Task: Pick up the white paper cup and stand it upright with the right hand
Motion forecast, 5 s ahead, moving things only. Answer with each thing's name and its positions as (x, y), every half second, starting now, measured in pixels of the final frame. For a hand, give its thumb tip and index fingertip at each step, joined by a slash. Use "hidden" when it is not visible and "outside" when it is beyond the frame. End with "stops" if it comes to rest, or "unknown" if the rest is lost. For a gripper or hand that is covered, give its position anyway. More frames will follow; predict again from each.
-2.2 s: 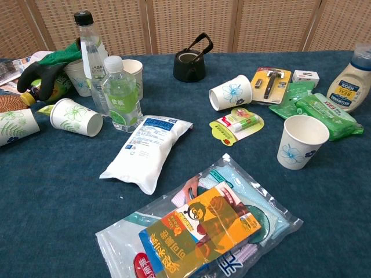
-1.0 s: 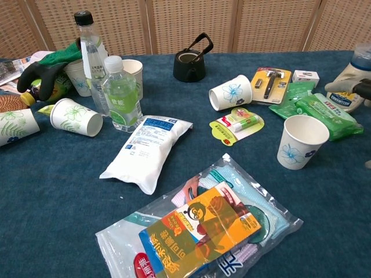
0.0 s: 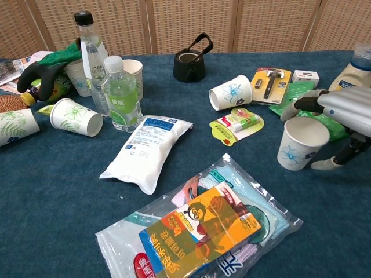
white paper cup with flower print: (303, 143) (305, 141) (290, 144) (288, 146) (310, 156) (325, 175) (329, 186) (330, 190) (330, 191) (330, 191) (330, 185)
right robot hand: (312, 166)/(282, 119) (308, 156)/(288, 122) (296, 156)/(279, 123) (295, 156)/(280, 124) (313, 154)/(297, 111) (329, 164)/(302, 103) (344, 181)/(303, 107) (344, 198)/(296, 121) (330, 207)/(283, 132) (317, 210)/(274, 138) (319, 206)/(289, 160)

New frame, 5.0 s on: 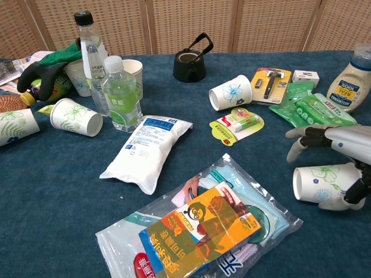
white paper cup with flower print: (330, 185) (331, 187) (310, 171) (288, 139) (285, 132) (288, 134) (293, 136) (301, 139) (308, 138) (313, 131) (314, 120)
right robot hand: (319, 206)/(289, 160) (319, 205)/(297, 167) (297, 186)/(278, 147) (277, 147)/(265, 110) (275, 138)/(266, 105) (277, 138)/(271, 108) (282, 140)/(277, 111) (290, 143)/(285, 114) (298, 141)/(290, 112) (308, 129)/(296, 106) (315, 116)/(298, 92)

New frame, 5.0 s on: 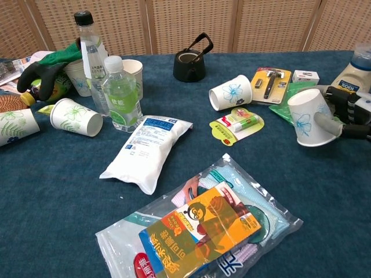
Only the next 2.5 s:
white paper cup with flower print: (313, 118) (326, 139) stops
right robot hand: (315, 116)/(298, 93) (318, 112)/(306, 82) (328, 97)/(315, 60) (365, 82)/(345, 31) outside outside

